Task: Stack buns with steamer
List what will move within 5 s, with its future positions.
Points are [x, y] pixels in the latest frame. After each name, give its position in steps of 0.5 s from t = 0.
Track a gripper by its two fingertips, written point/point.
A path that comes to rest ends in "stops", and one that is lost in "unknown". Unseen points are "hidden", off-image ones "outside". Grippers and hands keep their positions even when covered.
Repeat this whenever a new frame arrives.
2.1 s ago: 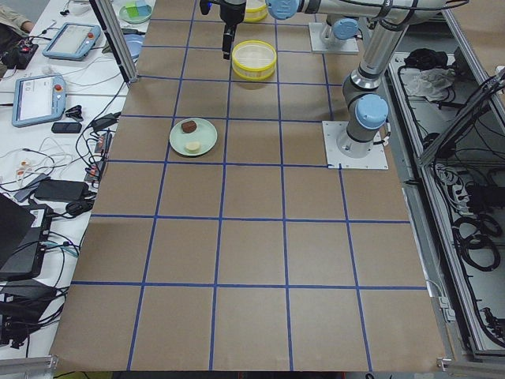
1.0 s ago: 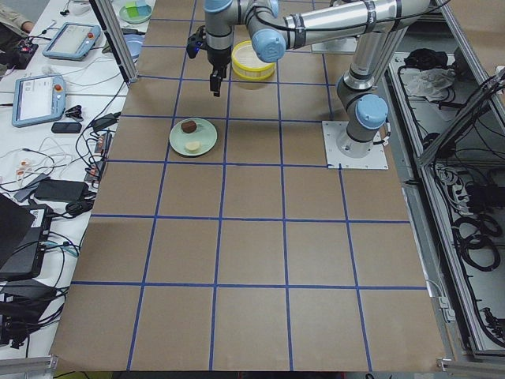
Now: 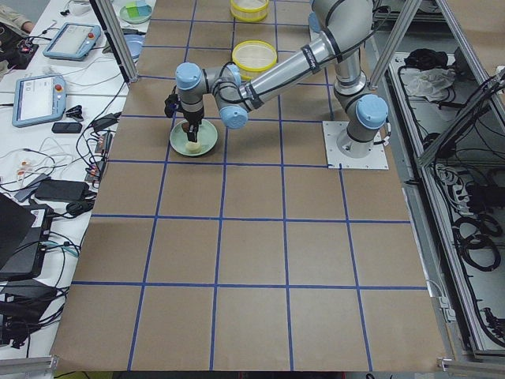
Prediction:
pale bun: [193, 146] [192, 140] [192, 135] [197, 121] [220, 85] [243, 49] [255, 54] [258, 58] [259, 56] hidden hidden
yellow steamer tier: [249, 7] [249, 5] [249, 3] [249, 1] hidden hidden hidden hidden hidden [245, 34] [247, 37]
robot's left gripper: [195, 141]/[199, 125] [197, 149]/[200, 136] [199, 151]/[200, 148] [201, 118]/[201, 116] [220, 59]/[220, 58] [250, 40]/[249, 39] [265, 48]/[265, 47] [261, 54]/[259, 43] [232, 66]/[231, 50] [211, 97]/[213, 81] [199, 113]/[201, 98]
robot's right gripper: outside outside outside outside outside outside outside outside outside [243, 19]/[243, 18] [249, 31]/[249, 30]

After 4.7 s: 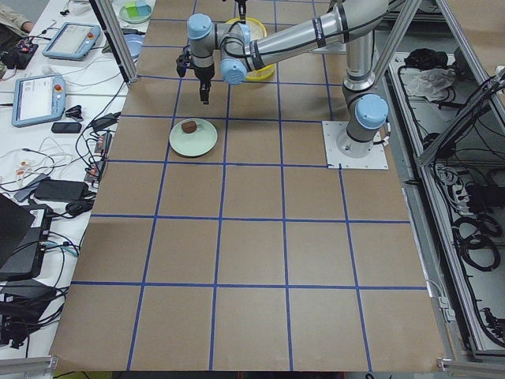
brown bun: [189, 126] [189, 126] [189, 126] [189, 126] [201, 104] [213, 82] [226, 59] [252, 37] [263, 39] [268, 44] [269, 45]
yellow steamer tier: [245, 34] [248, 38] [250, 42] [252, 46] stops
robot's left gripper: [207, 104]/[209, 88] [196, 119]/[198, 104] [195, 133]/[195, 118] [195, 134]/[195, 125] [197, 125]/[197, 122] [211, 99]/[211, 96] [233, 60]/[232, 58] [257, 37]/[256, 35] [272, 34]/[271, 32] [260, 44]/[256, 30] [236, 52]/[235, 39]
robot's right gripper: [245, 26]/[245, 24] [250, 32]/[250, 30] [253, 33]/[253, 32] [251, 36]/[251, 35] [251, 36]/[251, 35] [252, 36]/[252, 35] [253, 37]/[252, 33] [250, 22]/[247, 10] outside outside outside

